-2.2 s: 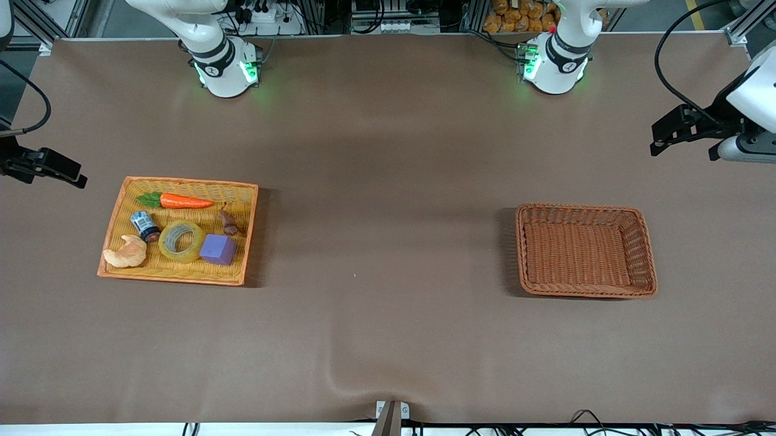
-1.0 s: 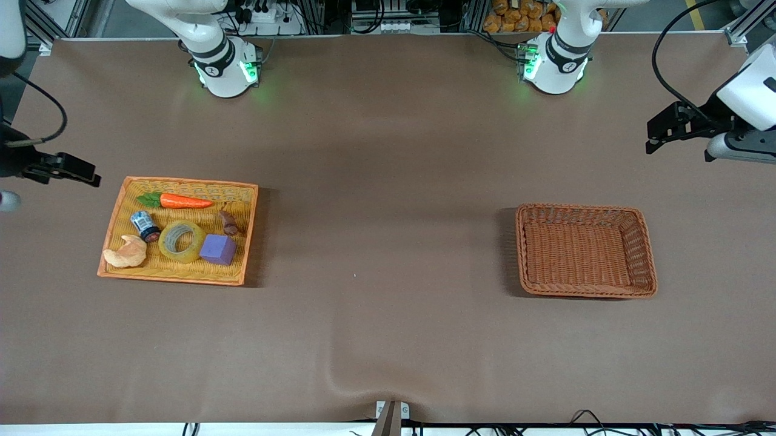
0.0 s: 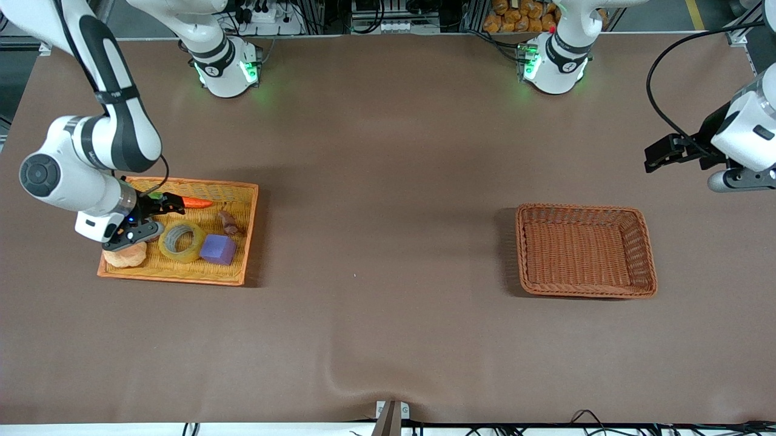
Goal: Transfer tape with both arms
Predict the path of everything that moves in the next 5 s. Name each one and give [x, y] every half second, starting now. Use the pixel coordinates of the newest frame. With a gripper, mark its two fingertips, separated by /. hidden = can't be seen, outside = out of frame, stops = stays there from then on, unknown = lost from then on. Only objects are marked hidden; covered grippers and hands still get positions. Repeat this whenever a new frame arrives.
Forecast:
yellow tape roll: [182, 241] [181, 241] [175, 244] [168, 247] [189, 246] [300, 241] [361, 236] [391, 232] [401, 230] stops
robot's left gripper: [649, 169]/[700, 165] [645, 183]/[686, 161] [637, 199]/[676, 178] [621, 206]/[668, 202] [592, 219]/[637, 218] [570, 234]/[613, 231] [537, 247]/[578, 243] [520, 252]/[559, 247] [515, 255]/[554, 250] [488, 254]/[525, 246] [415, 247]/[447, 236]
robot's right gripper: [148, 224]/[180, 211] [171, 240]/[199, 223] [182, 241]/[199, 229] [178, 234]/[185, 229] [192, 234]/[200, 229] [302, 225]/[311, 222] [403, 231]/[411, 230] [415, 228]/[423, 228] [396, 236]/[424, 237] [313, 255]/[351, 253] [223, 256]/[265, 252]

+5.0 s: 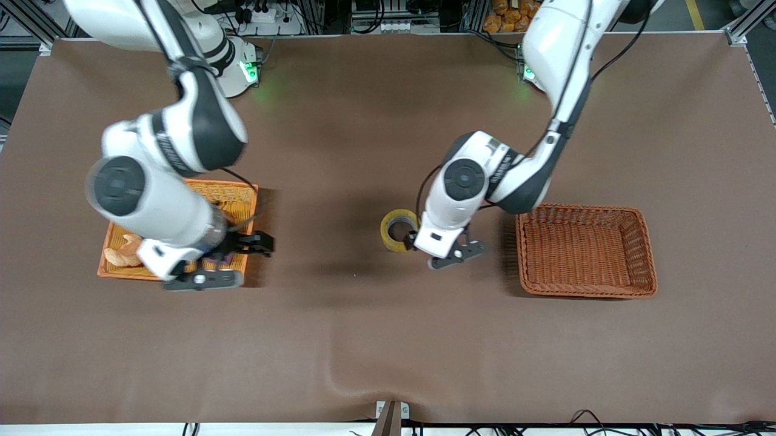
yellow tape roll: [401, 230] [401, 230] [401, 230] [401, 230] [401, 230] [400, 235] [415, 249] [464, 269] [542, 274] [580, 254] [586, 245]
robot's left gripper: [415, 247]/[447, 236] [392, 236]/[423, 227] [395, 237]/[425, 228] [399, 233]/[429, 224] [402, 232]/[426, 225] [411, 232]/[418, 230] [413, 235]/[420, 232] [478, 267]/[485, 262] [558, 271]/[565, 267] [601, 246]/[609, 242] [603, 242]/[611, 239]
robot's right gripper: [223, 256]/[265, 252] [149, 232]/[194, 227] [76, 197]/[122, 191] [30, 190]/[81, 184] [25, 178]/[75, 176] [26, 176]/[75, 178] [19, 174]/[68, 179] stops

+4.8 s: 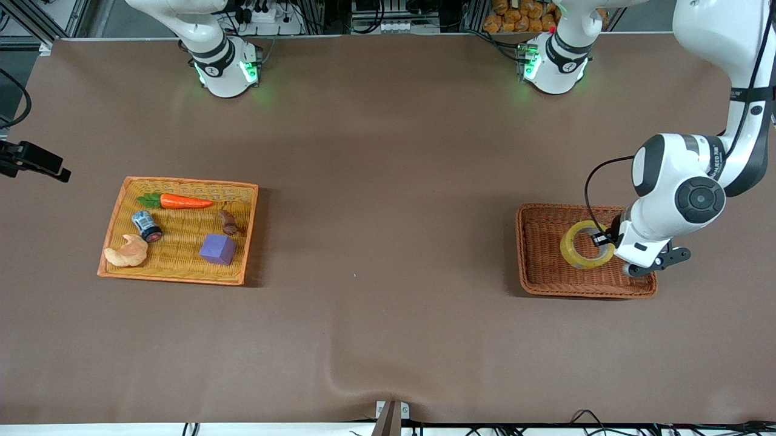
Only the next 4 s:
robot's left gripper: [603, 241]/[611, 238] [600, 241]/[607, 239] [589, 245]/[611, 238] [627, 257]/[665, 243] [633, 198]/[678, 189] [644, 154]/[696, 155] [646, 143]/[699, 147] stops

